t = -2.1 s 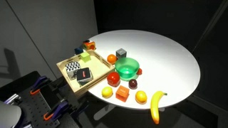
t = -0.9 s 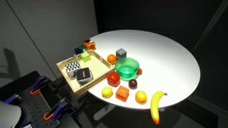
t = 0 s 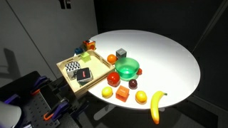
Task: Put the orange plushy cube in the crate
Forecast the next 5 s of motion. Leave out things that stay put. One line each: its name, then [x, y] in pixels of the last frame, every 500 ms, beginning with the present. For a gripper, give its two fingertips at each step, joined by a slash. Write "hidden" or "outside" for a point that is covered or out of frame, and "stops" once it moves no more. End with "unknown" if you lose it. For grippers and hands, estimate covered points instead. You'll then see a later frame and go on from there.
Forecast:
gripper: [69, 9]/[64, 9] [80, 16]/[73, 15] [86, 20]/[79, 18] [89, 25]/[83, 23] [92, 31]/[86, 29] [92, 33]/[86, 32] [92, 33]/[86, 32] [91, 38]/[85, 37] [91, 41]/[84, 40] [91, 42]/[85, 41] [91, 46]/[85, 44]

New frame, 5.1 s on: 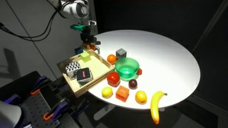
orange plush cube: [89, 46] [89, 45] [88, 42] [87, 42] [87, 47] [86, 53] [86, 59] [87, 63] stops
gripper: [91, 47]/[85, 45] [90, 45]/[86, 44] [88, 42]/[85, 41] [87, 41]/[84, 41] [87, 46]/[84, 46] [86, 53]/[83, 51] [85, 58]/[80, 55] [82, 53]/[75, 50] [71, 46]/[65, 43] [63, 41]/[56, 38] [61, 36]/[54, 33]

